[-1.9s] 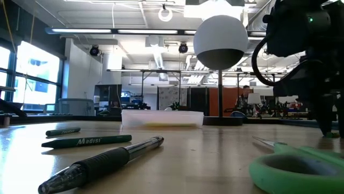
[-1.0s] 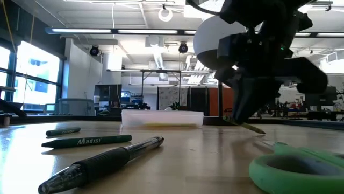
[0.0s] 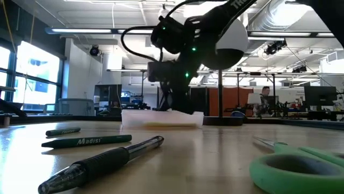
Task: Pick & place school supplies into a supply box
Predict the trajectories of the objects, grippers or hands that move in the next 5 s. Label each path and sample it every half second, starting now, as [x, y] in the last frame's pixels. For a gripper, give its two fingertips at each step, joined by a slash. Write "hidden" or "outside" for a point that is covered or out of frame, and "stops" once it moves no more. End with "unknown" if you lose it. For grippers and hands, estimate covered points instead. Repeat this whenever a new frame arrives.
black pen: hidden hidden hidden hidden hidden hidden [343, 136] [340, 137] [340, 137] [323, 133] [261, 108]
robot's right gripper: [159, 110]/[159, 110] [165, 109]/[164, 105] [221, 93]/[218, 91] [333, 98]/[319, 100] outside outside [318, 138]/[302, 133] [331, 116]/[325, 115] outside [341, 140]/[338, 139] [252, 110]/[252, 110]

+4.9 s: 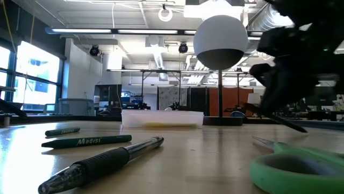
black pen: [275, 118] [204, 67] hidden hidden hidden hidden hidden hidden hidden hidden hidden
robot's left gripper: outside outside outside outside outside [28, 2]/outside outside outside outside outside [63, 105]/[64, 105]
robot's right gripper: [263, 113]/[262, 113] [195, 64]/[195, 64] [157, 107]/[157, 107] [155, 117]/[154, 113] [168, 73]/[168, 69] [205, 45]/[206, 46] [219, 13]/[219, 16] stops

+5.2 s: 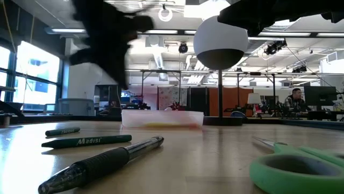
pink pen: [180, 122] [227, 124] [274, 126] [320, 128] [320, 128] [308, 128] [290, 127] [278, 128] [277, 128] [264, 124] [205, 82]
robot's left gripper: [128, 88]/[129, 88] [157, 87]/[158, 87] [159, 85]/[160, 85] [160, 82]/[161, 82] [160, 81]/[162, 80] [161, 81]/[162, 80] [161, 81]/[162, 80] [161, 80]/[163, 79] [161, 80]/[163, 79] [168, 67]/[170, 66] [173, 24]/[174, 22]
robot's right gripper: [219, 13]/[219, 16] [233, 71]/[233, 71] [244, 85]/[247, 85] [291, 120]/[294, 119] [310, 124]/[313, 122] [309, 134]/[309, 134] [269, 129]/[270, 129] [261, 134]/[264, 133] [261, 135]/[265, 135] [249, 129]/[250, 129] [185, 72]/[186, 72]

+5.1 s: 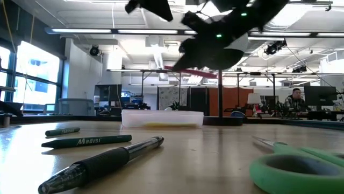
robot's left gripper: [170, 20]/[171, 19] [156, 7]/[158, 7] [140, 15]/[142, 14] [70, 50]/[73, 49] [68, 101]/[70, 99] [74, 124]/[77, 123] [89, 98]/[92, 97] [81, 109]/[84, 109] [75, 115]/[87, 114] [64, 136]/[81, 137] [60, 142]/[76, 141]
robot's right gripper: [174, 70]/[174, 70] [143, 106]/[143, 106] [141, 104]/[144, 101] [155, 60]/[156, 59] [182, 19]/[182, 22] [195, 17]/[195, 20] [195, 15]/[194, 18] [195, 15]/[194, 18] [195, 18]/[195, 21] stops

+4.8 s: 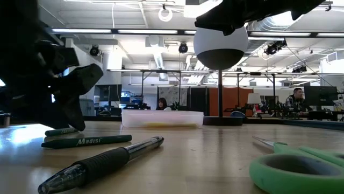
green crayon: [63, 131] [64, 131] [64, 131] [62, 131] [86, 95] [128, 76] [161, 102] hidden hidden hidden hidden
robot's left gripper: [61, 142]/[78, 141] [60, 142]/[76, 141] [66, 145]/[80, 145] [78, 139]/[81, 138] [99, 100]/[100, 100] [133, 70]/[134, 70] [172, 101]/[173, 101] [169, 116]/[174, 116] [176, 92]/[180, 93] [146, 26]/[149, 27] [105, 20]/[111, 16]
robot's right gripper: [196, 20]/[195, 23] [196, 21]/[195, 24] [200, 34]/[199, 36] [200, 36]/[200, 39] [201, 34]/[200, 38] [206, 42]/[205, 47] [213, 75]/[211, 78] [213, 93]/[212, 94] [211, 89]/[210, 91] [212, 89]/[211, 91] [219, 83]/[215, 86]

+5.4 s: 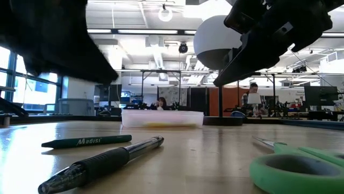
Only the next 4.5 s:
dark green Madisi crayon: [87, 142] [87, 142] [87, 142] [87, 142] [87, 142] [94, 139] [120, 118] [151, 96] [153, 113] hidden
robot's left gripper: [111, 82]/[117, 76] [119, 127]/[125, 123] [121, 125]/[127, 122] [117, 131]/[123, 130] [112, 161]/[119, 163] [113, 161]/[115, 162] [145, 106]/[147, 107] [163, 101]/[165, 102] [163, 110]/[169, 109] [183, 65]/[190, 62]
robot's right gripper: [221, 77]/[217, 81] [219, 73]/[215, 77] [216, 69]/[212, 73] [216, 69]/[212, 73] [217, 68]/[213, 73] [217, 68]/[213, 73] [216, 69]/[212, 72] [216, 68]/[211, 72] [220, 66]/[214, 70] [225, 16]/[212, 24]

